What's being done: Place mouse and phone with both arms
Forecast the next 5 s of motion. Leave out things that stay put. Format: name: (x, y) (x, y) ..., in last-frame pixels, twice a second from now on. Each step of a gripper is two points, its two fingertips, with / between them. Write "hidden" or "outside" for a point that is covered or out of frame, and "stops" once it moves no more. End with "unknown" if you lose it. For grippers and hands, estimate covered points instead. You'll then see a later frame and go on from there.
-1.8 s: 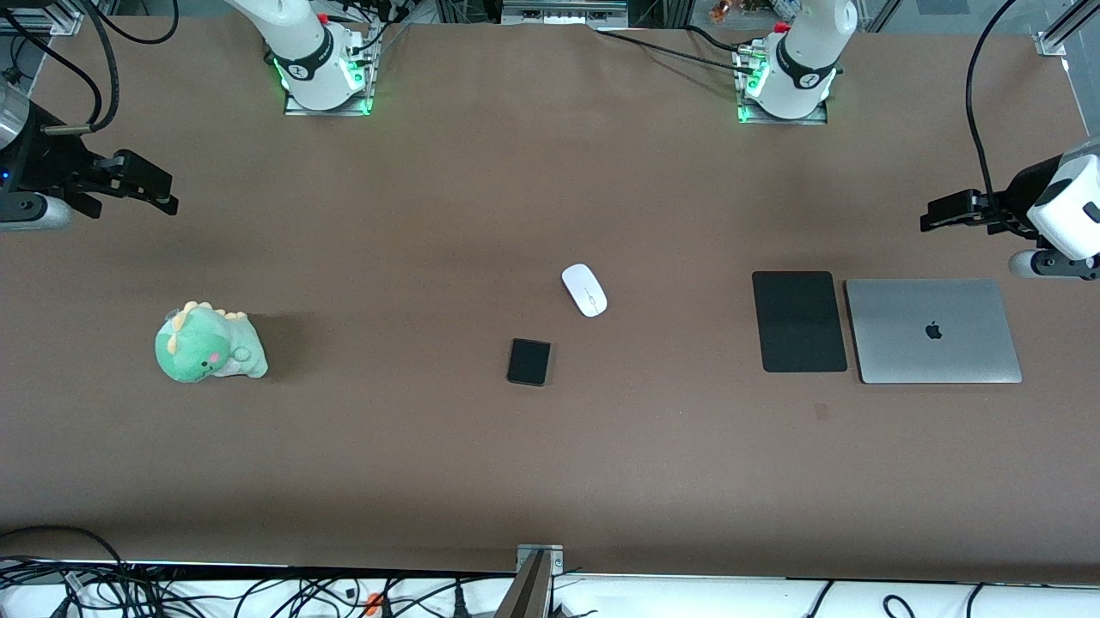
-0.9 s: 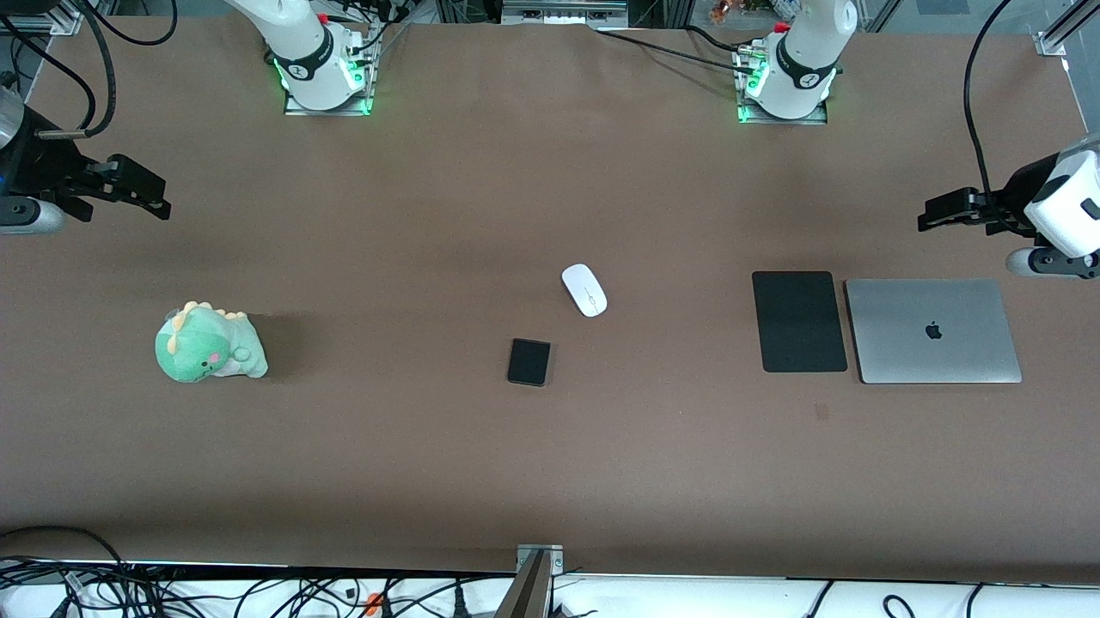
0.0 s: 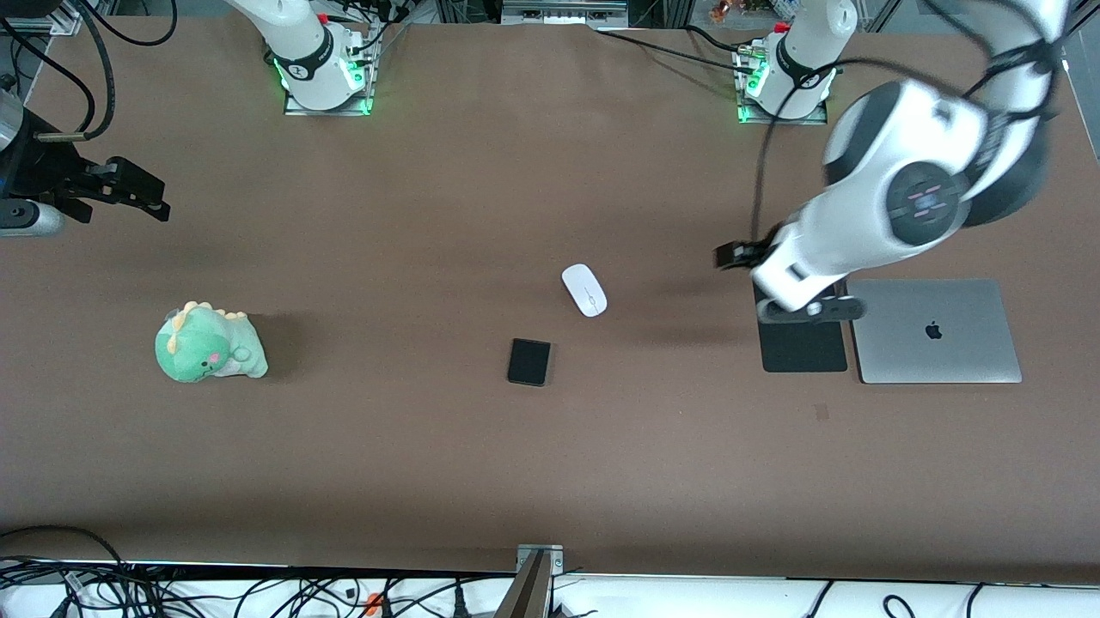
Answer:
white computer mouse: (584, 290) hidden hidden hidden hidden hidden (786, 292) (789, 300) (801, 308) (809, 313) (808, 314)
robot's left gripper: (721, 265)/(777, 264) (599, 307)/(645, 292) (568, 305)/(610, 289) (559, 301)/(599, 287) (563, 296)/(594, 284) (598, 296)/(625, 283) (742, 298)/(777, 293) (780, 305)/(812, 307) (792, 309)/(820, 313) (791, 310)/(835, 317) (850, 291)/(907, 301)
robot's right gripper: (93, 216)/(164, 215) (94, 217)/(165, 216) (96, 218)/(167, 216) (94, 225)/(165, 224) (117, 225)/(187, 221) (148, 235)/(215, 230) (302, 283)/(361, 280) (403, 339)/(452, 347) (479, 355)/(522, 367) (501, 358)/(545, 367) (507, 352)/(550, 359)

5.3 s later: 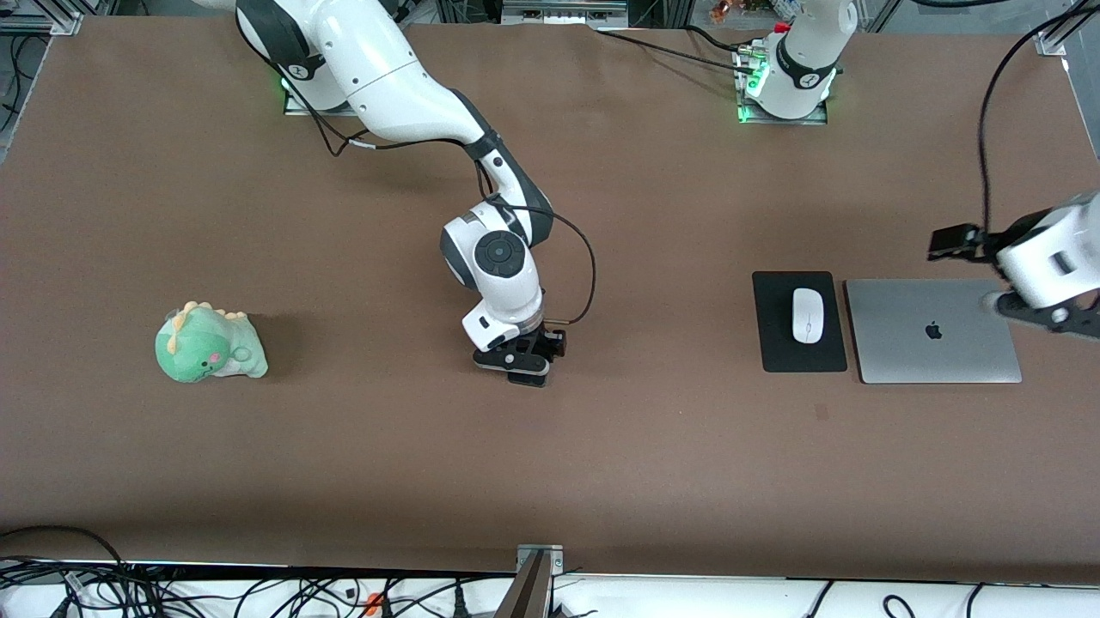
small black phone: (529, 362) (518, 369) (444, 374) (369, 369) (332, 355) stops
robot's left gripper: (930, 255)/(998, 270) (955, 247)/(1028, 259) (934, 212)/(1007, 224) (932, 213)/(1003, 226) (936, 222)/(1009, 234) stops
robot's right gripper: (511, 353)/(549, 359) (502, 360)/(538, 364) (420, 367)/(461, 370) (337, 356)/(377, 354) (311, 345)/(350, 343) (309, 344)/(347, 343) (300, 349)/(346, 347) (245, 337)/(298, 336) (187, 272)/(247, 273) (126, 191)/(191, 193) (129, 188)/(193, 192)

